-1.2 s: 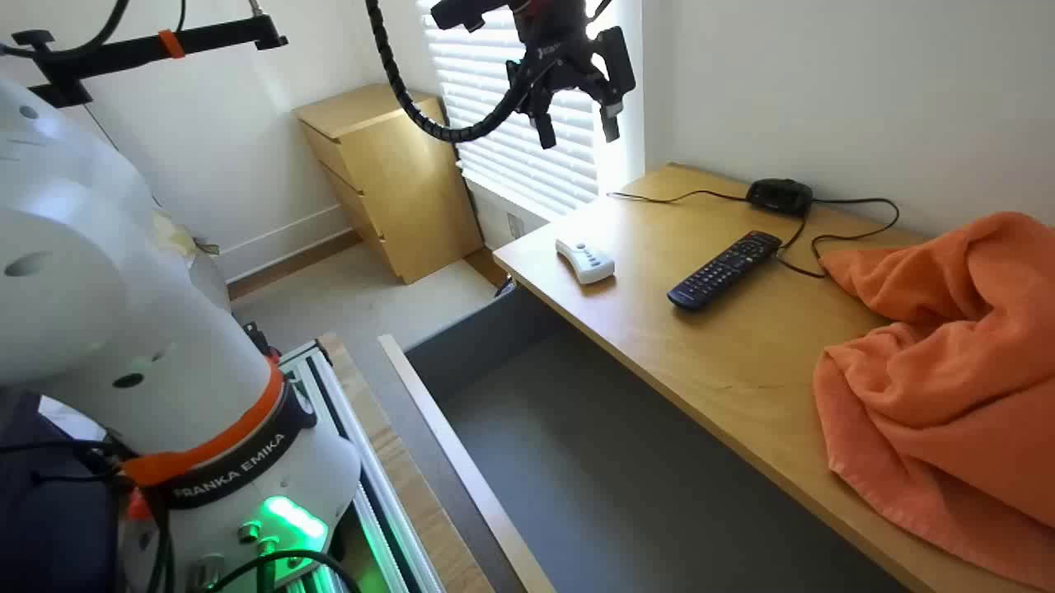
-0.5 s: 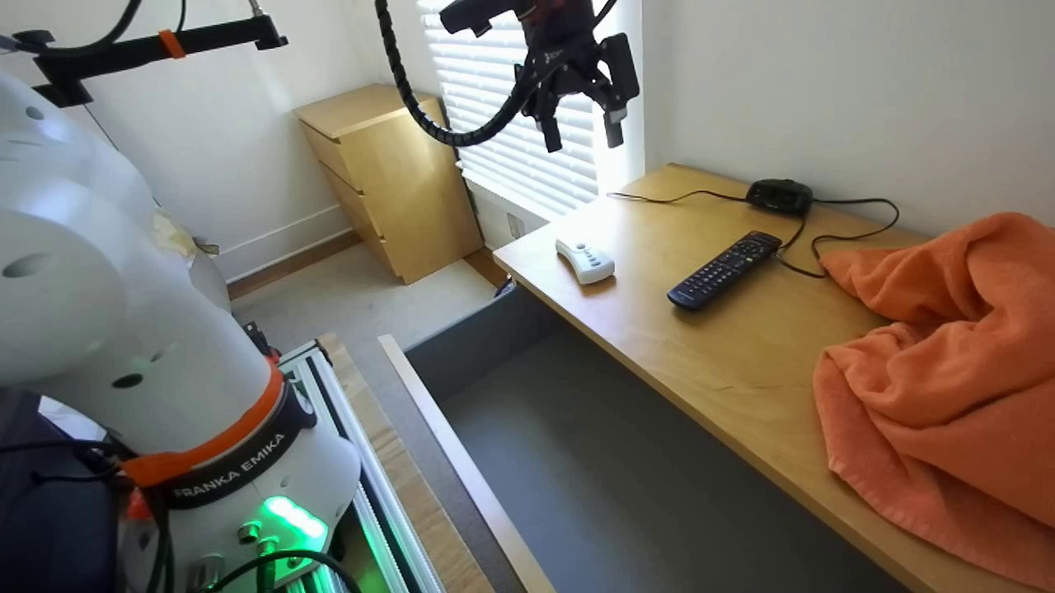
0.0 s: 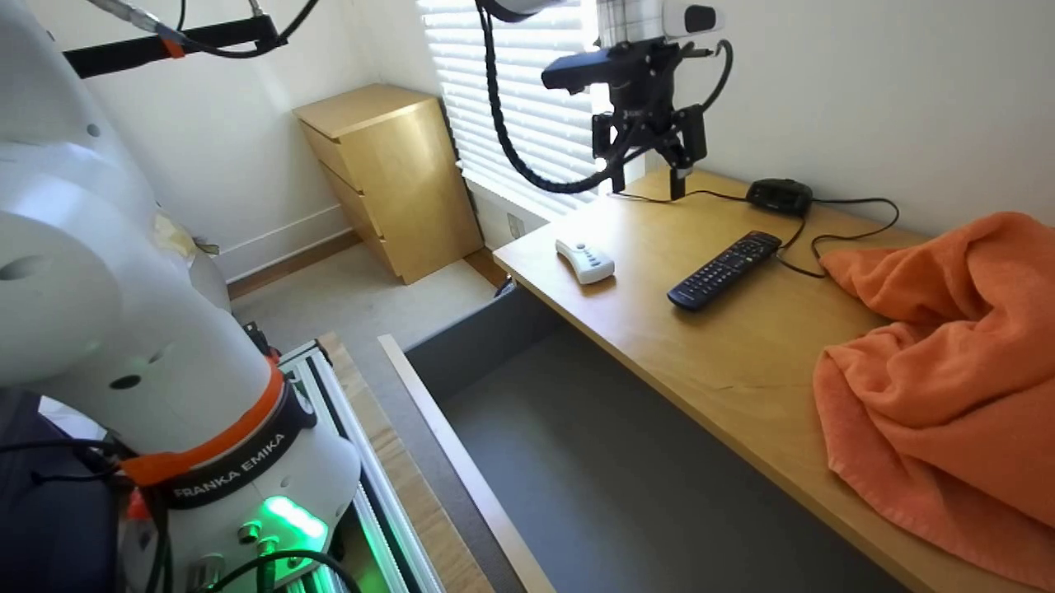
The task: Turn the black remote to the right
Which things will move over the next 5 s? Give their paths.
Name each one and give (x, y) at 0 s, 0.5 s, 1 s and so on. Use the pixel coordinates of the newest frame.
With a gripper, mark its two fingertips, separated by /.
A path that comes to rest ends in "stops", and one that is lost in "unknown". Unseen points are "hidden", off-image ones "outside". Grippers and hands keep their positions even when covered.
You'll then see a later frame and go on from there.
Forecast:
gripper: (676, 197)/(621, 193) (715, 233)/(666, 217) (722, 237)/(674, 220) (753, 256)/(704, 235) (761, 270)/(720, 250) (754, 272)/(726, 257) (752, 273)/(734, 254) (750, 270)/(746, 251) (741, 277)/(750, 261) (743, 277)/(761, 263) (741, 271)/(771, 249)

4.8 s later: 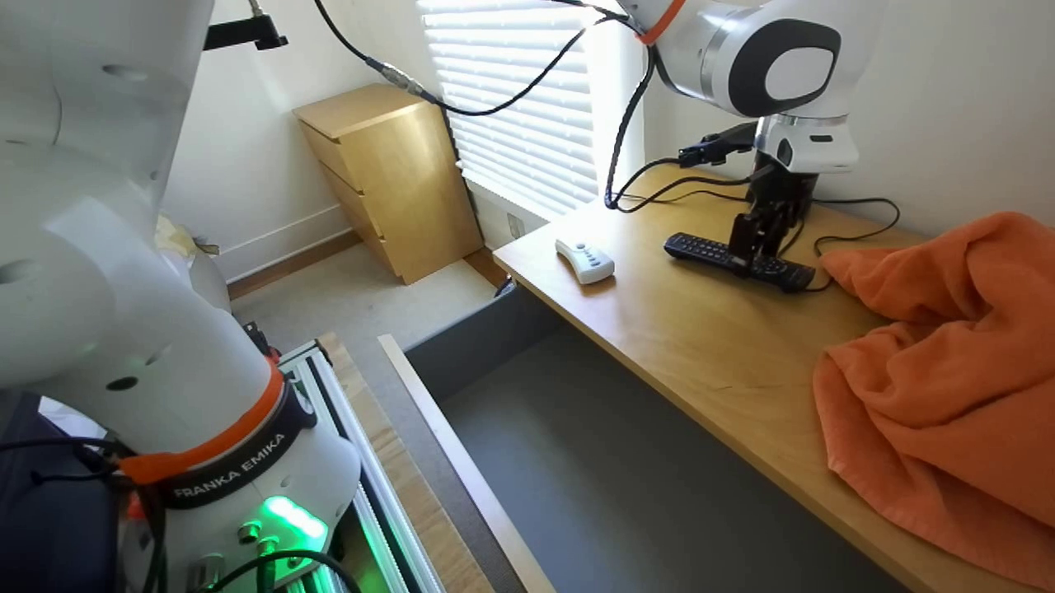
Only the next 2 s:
gripper: (741, 277)/(766, 259) (751, 249)/(774, 222) (763, 233)/(758, 203) (762, 237)/(730, 213) (759, 233)/(712, 214)

